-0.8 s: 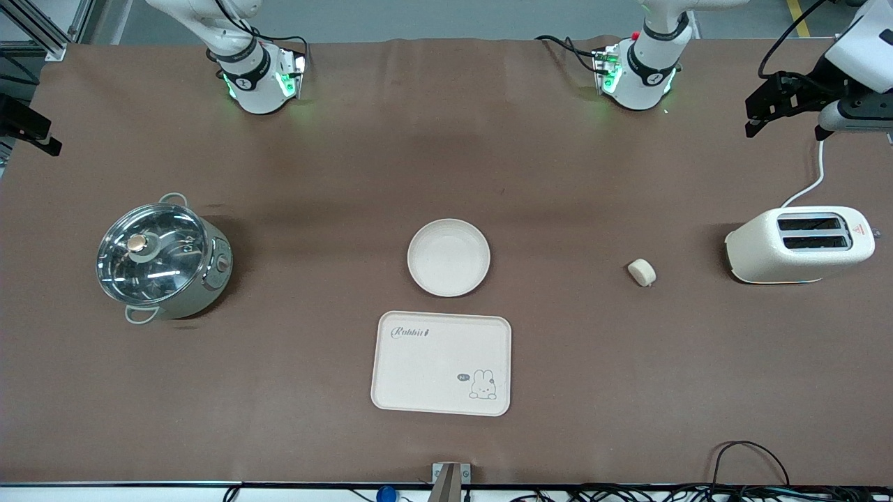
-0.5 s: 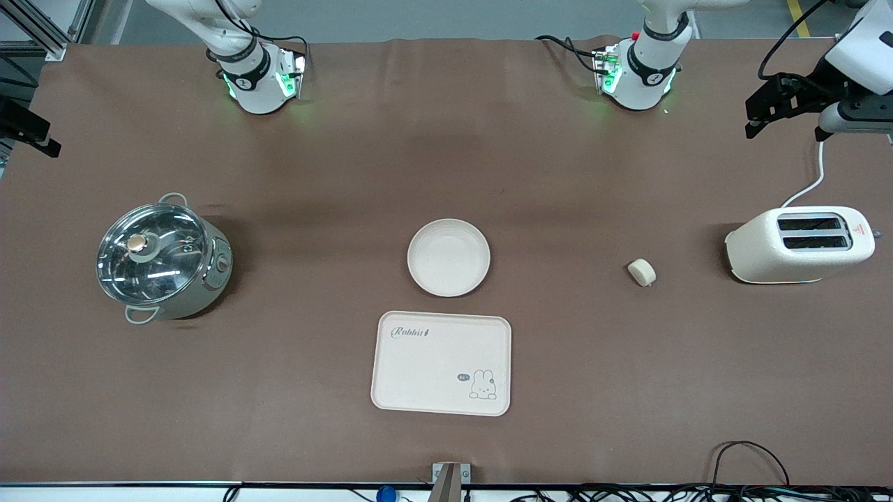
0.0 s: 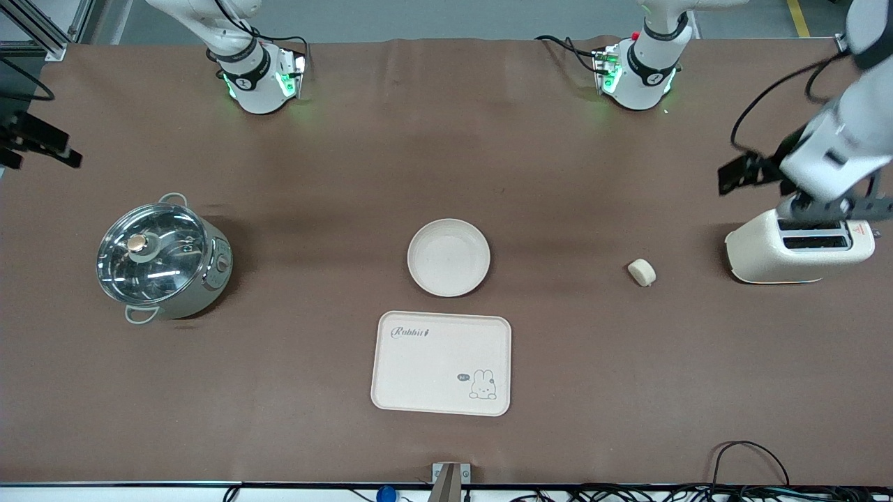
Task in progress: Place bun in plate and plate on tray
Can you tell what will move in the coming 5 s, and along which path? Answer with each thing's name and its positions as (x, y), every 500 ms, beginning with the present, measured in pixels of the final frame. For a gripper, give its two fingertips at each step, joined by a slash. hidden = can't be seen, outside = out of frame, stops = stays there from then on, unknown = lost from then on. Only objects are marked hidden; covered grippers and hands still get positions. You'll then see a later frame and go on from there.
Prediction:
small cream bun: (642, 272) (642, 272) (642, 272) (642, 272) (634, 273) (619, 276) (525, 268) (463, 266) (455, 266) (455, 272) (453, 306)
round cream plate: (448, 258) (448, 258) (448, 258) (448, 258) (448, 258) (448, 258) (448, 258) (448, 258) (448, 258) (450, 263) (451, 296)
robot's left gripper: (723, 191)/(779, 191) (695, 263)/(738, 256) (665, 285)/(699, 272) (634, 291)/(665, 277) (627, 279)/(652, 267) (618, 277)/(626, 272) (516, 271)/(524, 265) (446, 268)/(459, 258) (449, 292)/(478, 271) (572, 293)/(611, 270) (739, 205)/(799, 195)
robot's right gripper: (27, 166)/(82, 165) (138, 236)/(180, 234) (228, 271)/(262, 270) (296, 264)/(328, 262) (343, 257)/(373, 258) (381, 251)/(411, 252) (399, 254)/(422, 255) (403, 257)/(422, 258) (406, 259)/(418, 259) (414, 262)/(416, 262) (417, 286)/(419, 286)

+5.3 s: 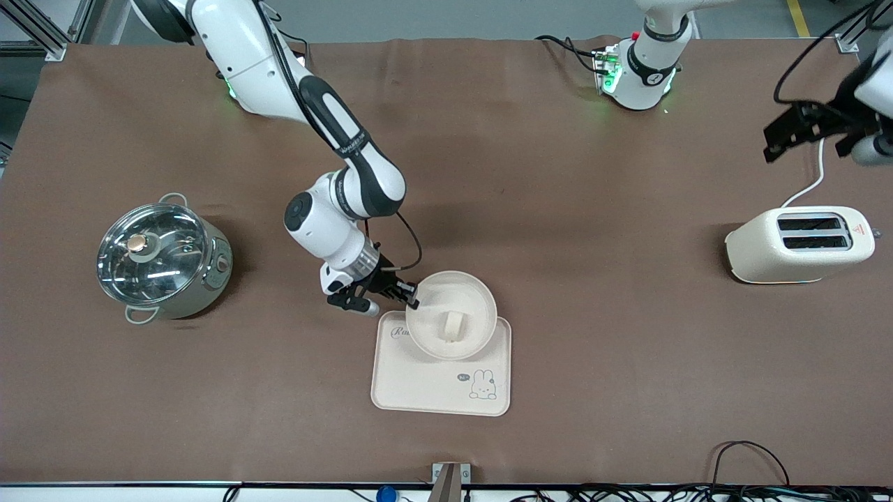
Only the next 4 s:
small cream bun: (452, 326) (453, 356) (440, 374) stops
round cream plate: (451, 315) (453, 344) (440, 364) stops
robot's left gripper: (769, 156)/(835, 151) (751, 119)/(812, 116) (747, 128)/(807, 125) (747, 137)/(808, 135) (745, 146)/(807, 143) (743, 147)/(806, 144) (743, 146)/(806, 143) (743, 140)/(806, 138) (729, 134)/(793, 135)
robot's right gripper: (414, 306)/(416, 306) (421, 330)/(422, 331) (406, 346)/(409, 348) (396, 343)/(415, 355) (385, 333)/(409, 346) (302, 314)/(328, 327) (164, 280)/(203, 287) (75, 219)/(125, 223) outside/(51, 178)

